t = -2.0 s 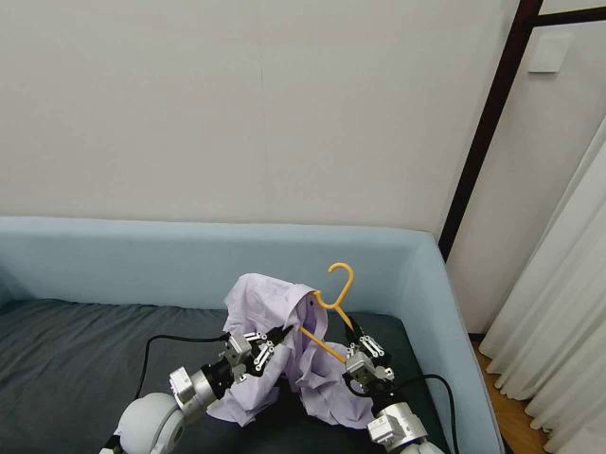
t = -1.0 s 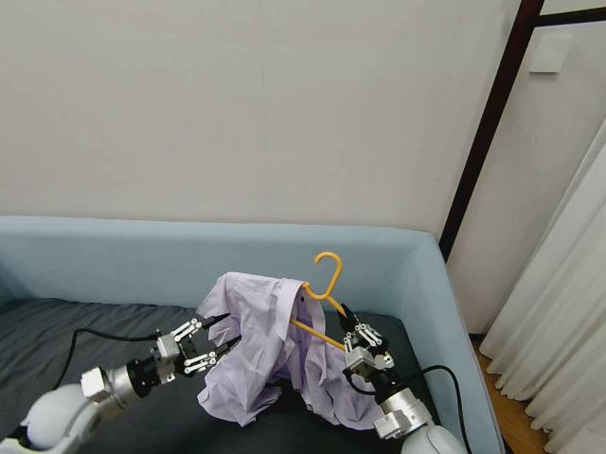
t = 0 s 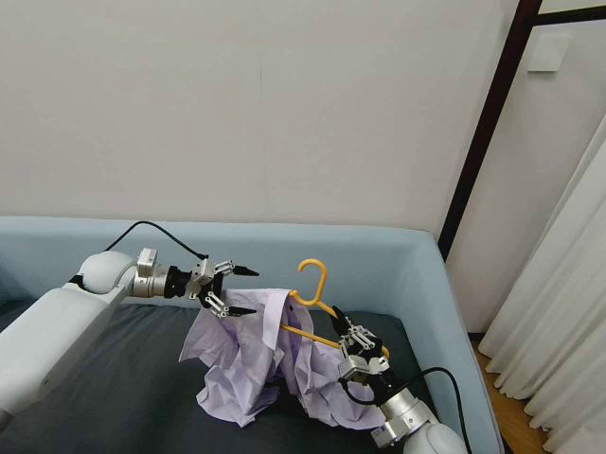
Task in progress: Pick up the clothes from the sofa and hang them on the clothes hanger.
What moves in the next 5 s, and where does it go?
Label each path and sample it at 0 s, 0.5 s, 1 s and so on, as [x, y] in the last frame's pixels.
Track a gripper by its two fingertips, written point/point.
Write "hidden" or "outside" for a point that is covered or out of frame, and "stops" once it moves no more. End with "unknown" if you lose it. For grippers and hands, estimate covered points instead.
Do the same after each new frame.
lavender shirt: [276, 359] [276, 359] [278, 359] [276, 355] [277, 351] [279, 349] [278, 350] [289, 340] [296, 329] [300, 329] [305, 328]
yellow plastic hanger: [301, 311] [299, 308] [302, 309] [299, 284] [298, 275] [302, 271] [298, 271] [305, 260] [308, 263] [310, 261] [313, 260]
robot's left gripper: [256, 277]/[254, 310] [251, 297]/[249, 309] [254, 302]/[253, 305] [251, 288]/[251, 290] [252, 282]/[252, 284] [254, 279]/[254, 282] [251, 280]/[251, 282] [254, 274]/[254, 276] [255, 272]/[256, 274] [253, 255]/[253, 258] [264, 269]/[264, 271]
robot's right gripper: [335, 312]/[334, 313] [335, 308]/[333, 309] [338, 304]/[336, 305] [341, 297]/[320, 311] [330, 346]/[297, 351] [332, 356]/[315, 357] [332, 353]/[332, 353] [381, 309]/[381, 309] [404, 270]/[404, 270] [407, 251]/[407, 251] [346, 270]/[346, 270]

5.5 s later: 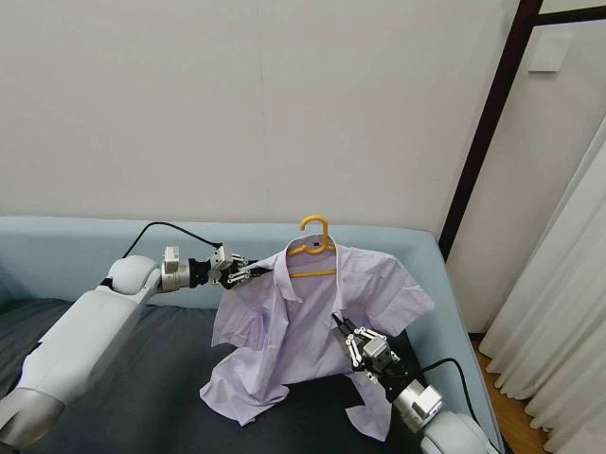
lavender shirt: [309, 327] [311, 328] [313, 329] [318, 336] [326, 349] [332, 358] [335, 360] [335, 334] [362, 274] [372, 270] [351, 282]
yellow plastic hanger: [315, 258] [316, 259] [317, 260] [322, 268] [331, 287] [340, 299] [342, 303] [349, 270] [383, 187] [384, 192] [350, 206]
robot's left gripper: [267, 266]/[268, 268] [263, 255]/[264, 258] [257, 238]/[258, 241] [271, 268]/[271, 271] [280, 283]/[280, 286] [293, 290]/[292, 293] [294, 291]/[293, 294] [284, 252]/[284, 266] [263, 218]/[280, 242] [259, 230]/[287, 229] [271, 241]/[303, 244]
robot's right gripper: [336, 318]/[336, 318] [312, 343]/[305, 352] [373, 272]/[351, 298] [411, 270]/[393, 308] [405, 300]/[396, 337] [396, 320]/[391, 342] [393, 331]/[393, 333] [403, 297]/[403, 299] [435, 232]/[434, 233] [426, 234]/[425, 235] [387, 262]/[387, 263]

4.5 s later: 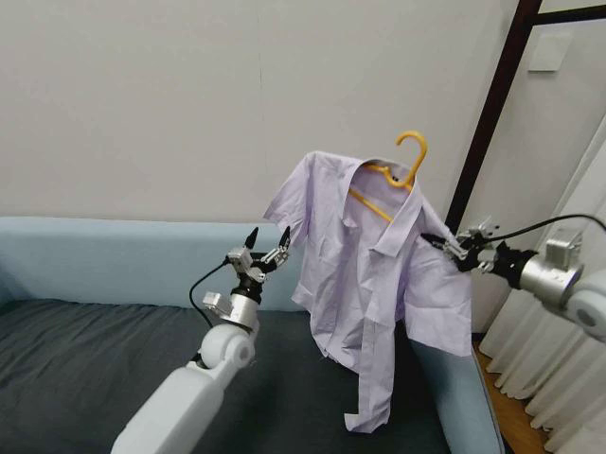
lavender shirt: [372, 270] [351, 282] [334, 291] [336, 287] [340, 286] [342, 285] [346, 285] [346, 284] [350, 281] [352, 271] [357, 258]
yellow plastic hanger: [384, 192] [350, 206] [324, 217] [330, 213] [337, 212] [342, 209] [347, 210] [347, 207] [354, 202] [361, 192] [369, 180]
robot's left gripper: [259, 230]/[287, 229] [271, 241]/[303, 244] [284, 245]/[313, 245] [300, 239]/[312, 238] [312, 230]/[312, 230] [309, 240]/[312, 240] [299, 255]/[320, 263] [327, 238]/[349, 263] [344, 248]/[351, 261] [349, 251]/[349, 251] [334, 195]/[334, 195]
robot's right gripper: [426, 234]/[425, 235] [387, 262]/[387, 263] [362, 250]/[361, 251] [369, 248]/[369, 248] [374, 247]/[374, 247] [381, 244]/[381, 244] [388, 246]/[387, 247] [385, 243]/[385, 244] [395, 239]/[394, 240] [398, 239]/[398, 239] [411, 221]/[411, 222]

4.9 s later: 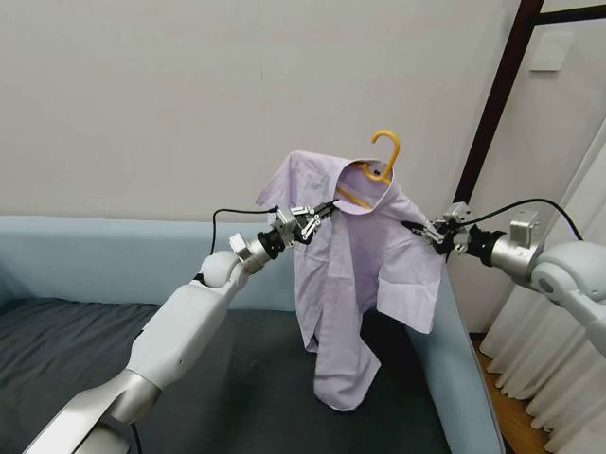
lavender shirt: [353, 261] [371, 248] [388, 246] [423, 221] [505, 173] [510, 173] [516, 174] [515, 164] [511, 149] [508, 155] [505, 153]
yellow plastic hanger: [365, 183] [382, 167] [402, 164] [463, 134] [562, 83] [561, 80] [560, 77] [560, 66] [562, 49] [550, 50] [544, 47]
robot's left gripper: [335, 200]/[335, 200] [352, 206]/[352, 206] [324, 231]/[331, 237] [280, 249]/[303, 263] [278, 253]/[307, 269] [276, 254]/[305, 270] [262, 255]/[292, 270] [255, 256]/[286, 270] [251, 258]/[282, 272] [249, 258]/[281, 272] [244, 258]/[276, 272]
robot's right gripper: [408, 227]/[408, 228] [431, 206]/[431, 206] [444, 205]/[443, 205] [482, 181]/[481, 181] [577, 154]/[576, 154] [601, 173]/[600, 173] [578, 137]/[577, 137] [558, 112]/[557, 112] [558, 105]/[557, 105] [549, 104]/[548, 105] [539, 98]/[538, 98]

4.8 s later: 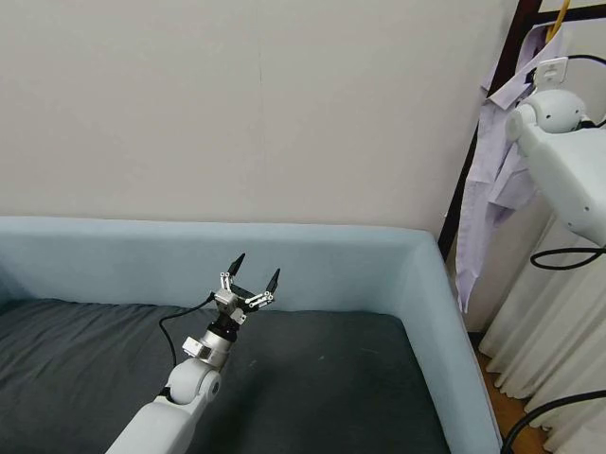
lavender shirt: [507, 152] [502, 155] [500, 156] [501, 155] [501, 154] [500, 156] [501, 159] [502, 163] [498, 170] [501, 167] [503, 167]
yellow plastic hanger: [546, 45] [542, 49] [541, 50] [542, 51] [544, 51] [547, 53] [551, 56] [554, 59] [547, 64] [540, 67] [539, 68]
robot's left gripper: [245, 257]/[277, 271] [240, 259]/[272, 272] [240, 259]/[272, 273] [248, 260]/[280, 274] [238, 260]/[271, 274] [233, 260]/[266, 274] [230, 260]/[264, 274] [233, 262]/[267, 276] [231, 265]/[265, 278] [211, 270]/[246, 277] [169, 303]/[212, 301]
robot's right gripper: [545, 96]/[544, 96] [533, 101]/[532, 102] [524, 111]/[524, 111] [532, 102]/[531, 102] [539, 101]/[538, 101] [541, 106]/[540, 106] [536, 112]/[535, 111] [534, 121]/[533, 121] [516, 104]/[503, 103] [492, 131]/[461, 131] [441, 255]/[405, 261]

